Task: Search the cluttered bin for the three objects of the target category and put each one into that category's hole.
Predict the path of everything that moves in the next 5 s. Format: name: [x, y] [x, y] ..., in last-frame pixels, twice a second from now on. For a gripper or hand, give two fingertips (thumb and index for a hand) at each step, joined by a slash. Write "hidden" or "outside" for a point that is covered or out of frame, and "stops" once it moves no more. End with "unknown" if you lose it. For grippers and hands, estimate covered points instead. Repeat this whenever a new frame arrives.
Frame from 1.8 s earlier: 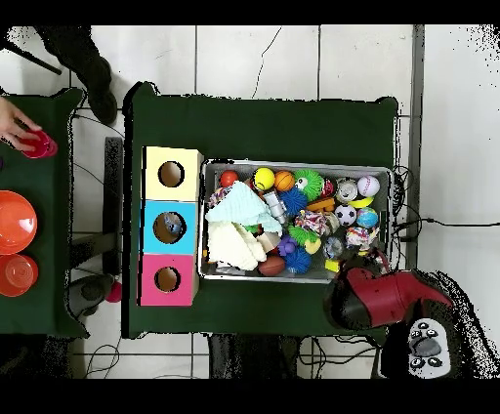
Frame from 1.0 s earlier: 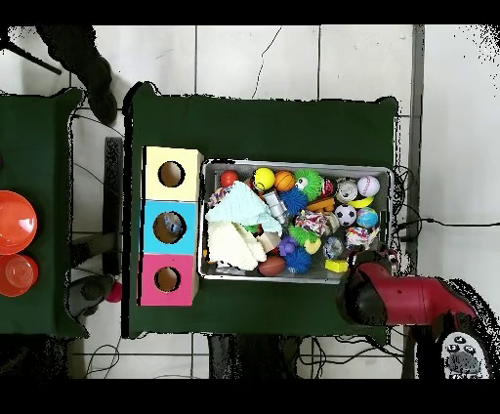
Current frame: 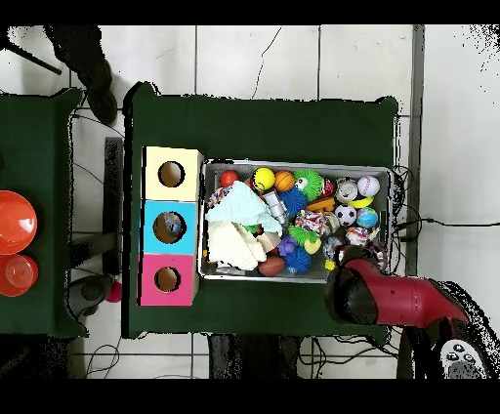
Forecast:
large orange bowl: [5, 223] [14, 210] [27, 241] [16, 245] [13, 237] stops
small orange bowl: [16, 275] [16, 275] [7, 291] [1, 310] stops
human hand: outside [12, 191]/[27, 180] [20, 215]/[41, 216] [8, 218]/[26, 218] [8, 195]/[17, 189] [23, 83]/[47, 80] outside outside outside outside outside
gripper: [356, 240]/[372, 239] [351, 244]/[367, 243] [349, 245]/[365, 245] [349, 245]/[365, 245] [346, 244]/[362, 244] [336, 243]/[351, 242] [326, 244]/[341, 243] [322, 245]/[337, 245] [317, 246]/[332, 245] stops

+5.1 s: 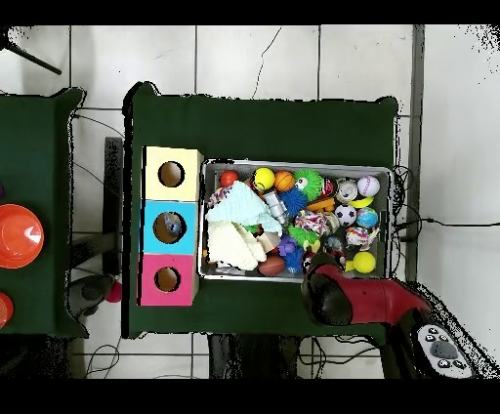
blue-grey patterned ball: [334, 246] [334, 246] [334, 246] [336, 246] [339, 247] [343, 247] [345, 247] stops
gripper: [315, 247]/[330, 246] [316, 245]/[330, 243] [317, 240]/[331, 237] [322, 240]/[336, 235] [332, 241]/[346, 237] [338, 253]/[352, 250] [341, 248]/[356, 247] [341, 248]/[355, 246] [340, 247]/[355, 245] [338, 245]/[353, 243] [345, 240]/[360, 238]

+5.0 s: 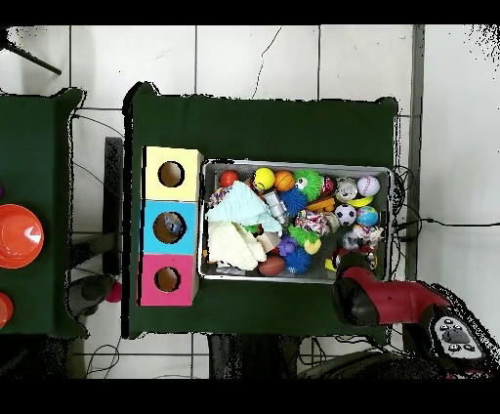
blue-grey patterned ball: [348, 248] [351, 248] hidden hidden hidden hidden hidden hidden hidden [344, 263] [344, 263]
gripper: [345, 240]/[360, 238] [347, 236]/[361, 234] [349, 232]/[363, 231] [349, 229]/[363, 229] [349, 229]/[363, 228] [343, 240]/[357, 240] [332, 243]/[346, 242] [327, 247]/[341, 247] [331, 256]/[346, 256] [337, 262]/[352, 262] [339, 262]/[355, 262]

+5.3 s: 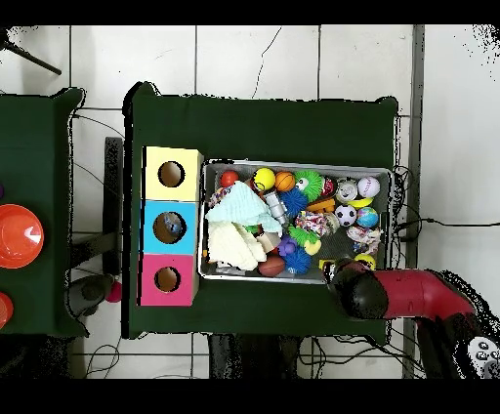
gripper: [336, 263]/[352, 261] [330, 270]/[344, 266] [330, 274]/[344, 270] [331, 274]/[344, 268] [331, 273]/[344, 268] [338, 268]/[352, 263] [343, 264]/[358, 259] [332, 267]/[345, 261] stops

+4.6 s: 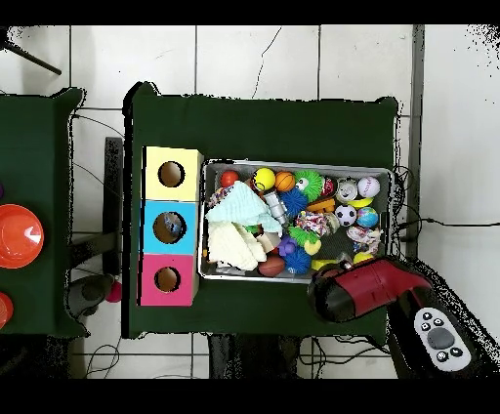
gripper: [330, 270]/[342, 263] [330, 270]/[343, 263] [339, 270]/[352, 264] [342, 270]/[356, 264] [341, 270]/[354, 265] [336, 272]/[349, 266] [337, 272]/[350, 266] [338, 272]/[351, 265] [341, 271]/[353, 265] [341, 271]/[353, 264] [340, 266]/[351, 259]

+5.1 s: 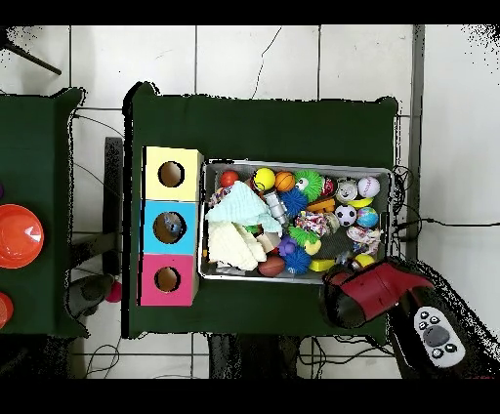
blue-grey patterned ball: [345, 261] [341, 254] [343, 252] [345, 249] [348, 246] [355, 243] [362, 245] [363, 252] [355, 256] [338, 251] [327, 248]
crumpled colourful paper: [364, 237] [364, 237] [364, 237] [364, 237] [366, 236] [373, 234] [377, 233] [373, 235] [361, 237] stops
gripper: [339, 266]/[351, 258] [337, 259]/[347, 251] [340, 258]/[350, 250] [343, 252]/[348, 247] [345, 248]/[351, 244] [352, 244]/[358, 240] [357, 246]/[364, 243] [363, 255]/[370, 254] [352, 258]/[360, 258] [334, 252]/[341, 252] [324, 250]/[331, 251]

